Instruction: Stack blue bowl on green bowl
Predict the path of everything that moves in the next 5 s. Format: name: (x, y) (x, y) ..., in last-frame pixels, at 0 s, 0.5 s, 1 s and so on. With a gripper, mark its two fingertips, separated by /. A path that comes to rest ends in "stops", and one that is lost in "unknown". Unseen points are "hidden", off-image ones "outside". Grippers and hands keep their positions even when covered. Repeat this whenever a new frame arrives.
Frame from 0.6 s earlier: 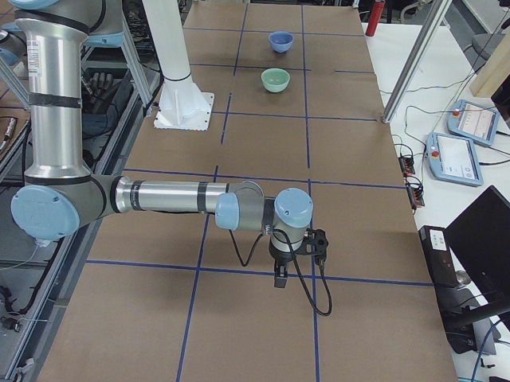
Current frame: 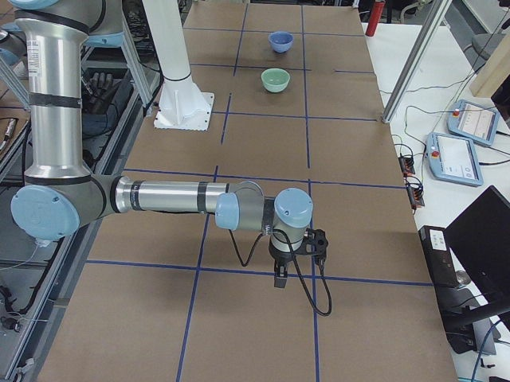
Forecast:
blue bowl: (280, 41) (280, 41) (280, 41) (280, 41) (280, 41) (281, 41) (282, 40) (284, 47) (286, 54) (282, 63) (277, 72)
left gripper: outside outside outside (282, 26)/(282, 23) (281, 34)/(281, 31) (281, 34)/(281, 32) (281, 33)/(281, 32) (282, 39)/(281, 38) (282, 46)/(281, 44) (277, 54)/(276, 53) (273, 63)/(272, 62)

